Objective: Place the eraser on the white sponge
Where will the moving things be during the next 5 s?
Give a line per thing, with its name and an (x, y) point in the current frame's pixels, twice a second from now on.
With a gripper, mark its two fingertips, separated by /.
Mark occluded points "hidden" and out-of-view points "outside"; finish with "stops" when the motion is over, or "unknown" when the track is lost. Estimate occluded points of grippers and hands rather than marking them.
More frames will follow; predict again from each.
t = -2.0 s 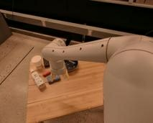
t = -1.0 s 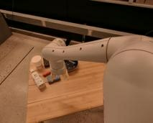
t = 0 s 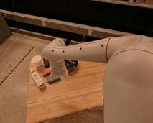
robot's right gripper: (53, 81)/(68, 80) (52, 76)/(67, 74) (48, 65)/(63, 62) (48, 64)/(63, 61) (48, 64)/(62, 60) (49, 58)/(61, 54) (49, 57)/(61, 54) (50, 57)/(59, 54) (47, 57)/(57, 54) (43, 59)/(56, 54) (43, 59)/(56, 54)

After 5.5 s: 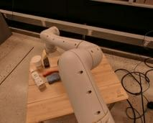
white paper cup: (37, 62) (37, 62) (37, 62) (37, 62) (37, 62) (36, 61) (34, 59) stops
robot's right gripper: (44, 60)/(57, 55) (45, 60)/(57, 56) (47, 62)/(59, 58) (44, 65)/(56, 60) (44, 68)/(56, 63) (43, 66)/(53, 59) (40, 64)/(50, 57) (44, 67)/(54, 61) (45, 66)/(52, 62) (48, 65)/(49, 64) (48, 63)/(48, 63)

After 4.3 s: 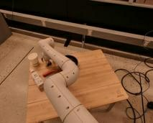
black eraser: (46, 62) (46, 61) (46, 60) (45, 55) (43, 52) (46, 52) (50, 53) (50, 55) (44, 57) (37, 56) (37, 55)
white paper cup: (34, 59) (34, 59) (34, 59) (34, 59) (34, 59) (34, 59) (34, 59) (34, 59) (34, 59) (30, 59) (31, 59)
robot's right gripper: (48, 65)/(50, 64) (48, 64)/(49, 64) (49, 62)/(49, 61) (48, 56)/(48, 56) (46, 55)/(47, 54) (49, 55)/(50, 54) (54, 56)/(54, 56) (52, 58)/(52, 58) (46, 60)/(47, 59) (41, 58)/(42, 58) (41, 57)/(41, 56)

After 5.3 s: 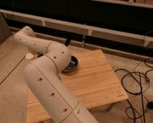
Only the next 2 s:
black eraser: (37, 54) hidden (46, 70) (47, 73) (51, 76)
robot's right gripper: (40, 57)/(41, 56) (42, 62)/(43, 62) (48, 71)/(49, 70) (48, 74)/(49, 73) (52, 77)/(52, 77)

